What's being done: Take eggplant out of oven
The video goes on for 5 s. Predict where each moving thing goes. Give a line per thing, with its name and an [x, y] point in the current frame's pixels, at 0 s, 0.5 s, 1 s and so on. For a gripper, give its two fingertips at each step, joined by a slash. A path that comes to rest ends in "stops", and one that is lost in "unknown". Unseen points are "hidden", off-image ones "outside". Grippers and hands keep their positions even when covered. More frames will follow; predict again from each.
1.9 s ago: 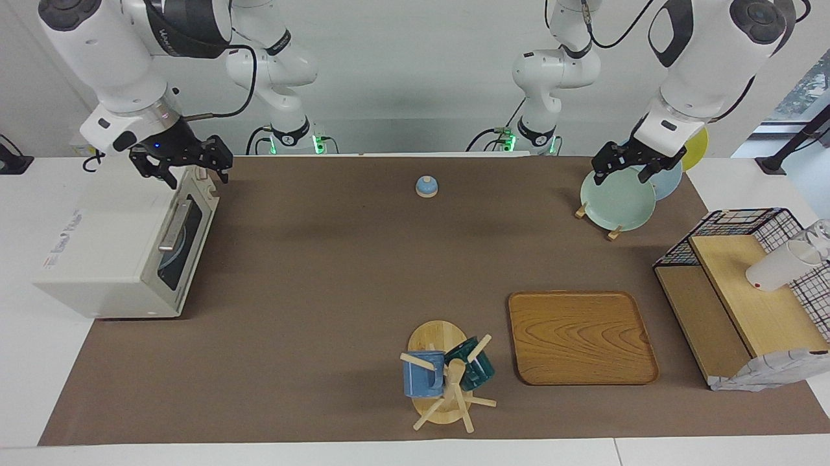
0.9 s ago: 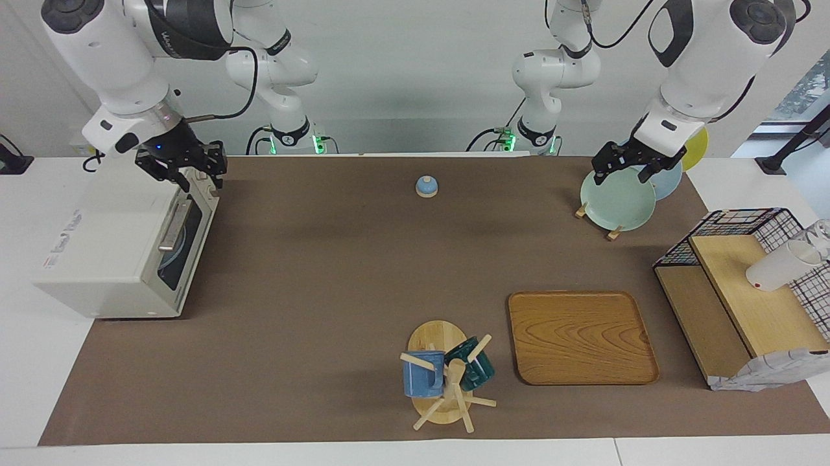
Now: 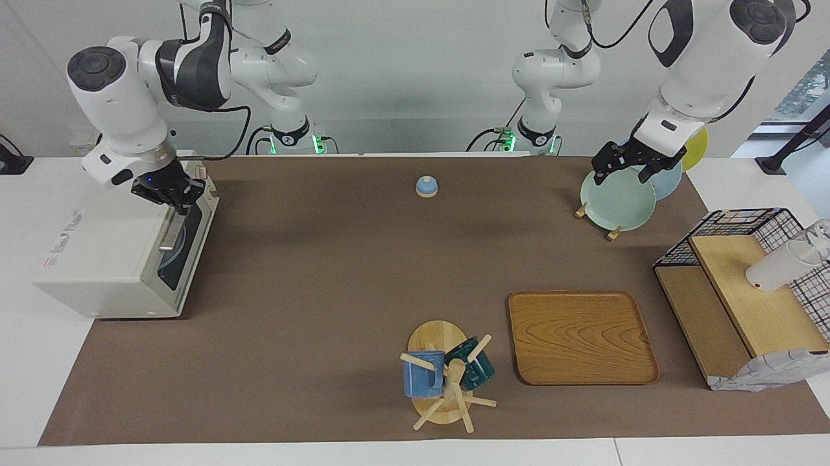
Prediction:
toaster oven door: [185, 245] [185, 245] [185, 245] [191, 245] [206, 249] [224, 259] stops
light blue plate: [165, 243] [165, 243] [165, 243] [165, 243] [168, 243] [180, 243] [180, 243] [187, 245] stops
robot's right gripper: [185, 211]/[186, 211] [179, 217]/[179, 217] [177, 218]/[177, 218] [196, 222]/[196, 222] [234, 241]/[234, 241] [261, 268]/[261, 268] [262, 269]/[262, 269] [286, 268]/[286, 268] [252, 256]/[275, 257] [211, 243]/[234, 246] [219, 246]/[223, 246]

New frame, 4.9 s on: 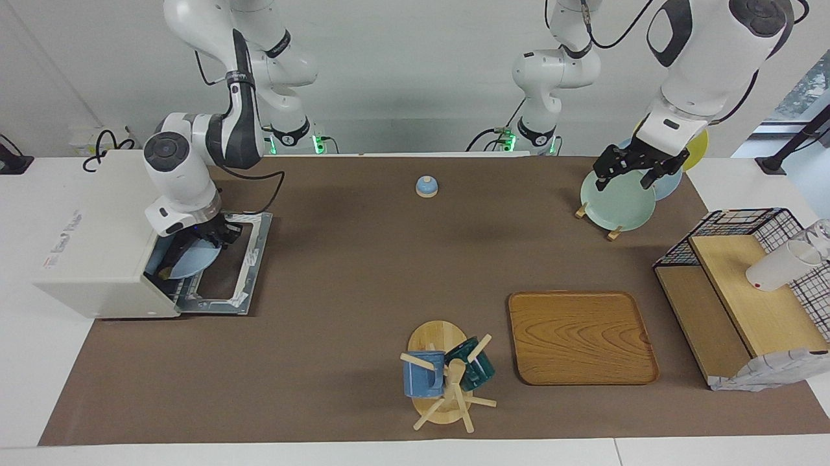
light blue plate: [185, 246] [205, 247] [301, 238] [383, 236] [425, 249] stops
dark purple eggplant: [178, 246] [199, 245] [293, 235] [375, 233] [416, 247] stops
robot's left gripper: [602, 187]/[644, 184] [600, 187]/[642, 184] [600, 187]/[642, 186] [602, 189]/[645, 188] [602, 190]/[645, 189] [596, 190]/[639, 190] [553, 197]/[594, 201] [470, 218]/[507, 216] [426, 230]/[459, 225] [408, 243]/[438, 234] [406, 250]/[433, 240]
robot's right gripper: [216, 246]/[225, 247] [243, 238]/[244, 238] [331, 227]/[332, 227] [428, 231]/[429, 231] [460, 244]/[463, 244] [414, 242]/[434, 242] [309, 246]/[310, 246] [283, 256]/[284, 256] [269, 263]/[269, 263] [263, 264]/[264, 264] [248, 259]/[248, 259]

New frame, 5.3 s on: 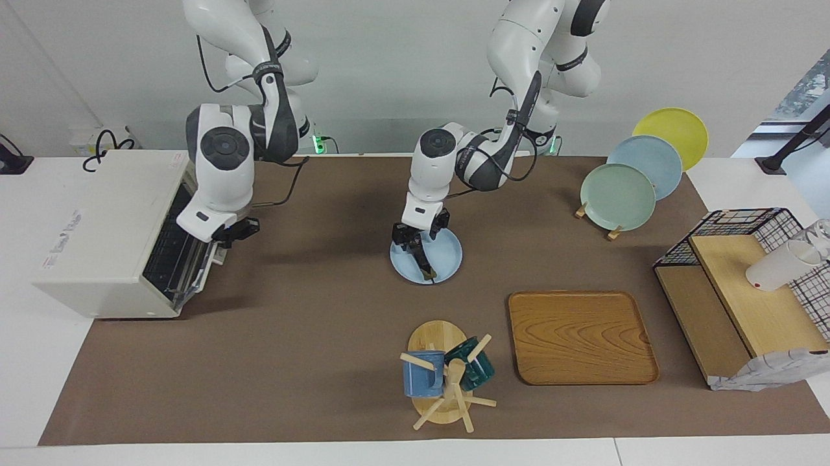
toaster oven door: [202, 247] [188, 245] stops
dark purple eggplant: [419, 251] [423, 254] [467, 266] [539, 299] [578, 336] [585, 353] [581, 350] [577, 347] stops
robot's left gripper: [404, 251]/[430, 240] [410, 250]/[422, 246] [446, 257]/[459, 252] [543, 286]/[557, 282] [572, 320]/[586, 317] [572, 339]/[587, 337] [570, 336]/[585, 334] [568, 329]/[603, 326] [596, 274]/[636, 270] [602, 200]/[644, 196] [585, 185]/[625, 181]
robot's right gripper: [226, 245]/[227, 245] [189, 233]/[190, 233] [191, 208]/[192, 208] [209, 207]/[233, 204] [194, 200]/[240, 194] [192, 198]/[238, 192] [186, 197]/[232, 192] stops

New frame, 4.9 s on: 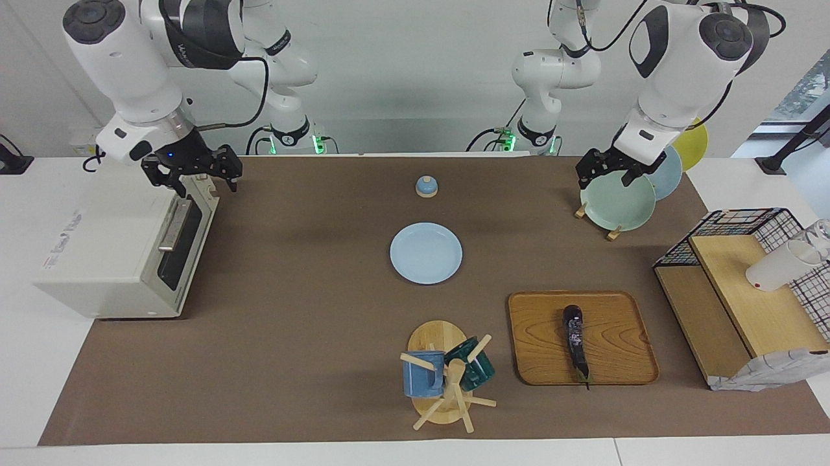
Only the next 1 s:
robot's left gripper: [585, 186]/[625, 182] [598, 172]/[640, 168] [598, 175]/[640, 171]

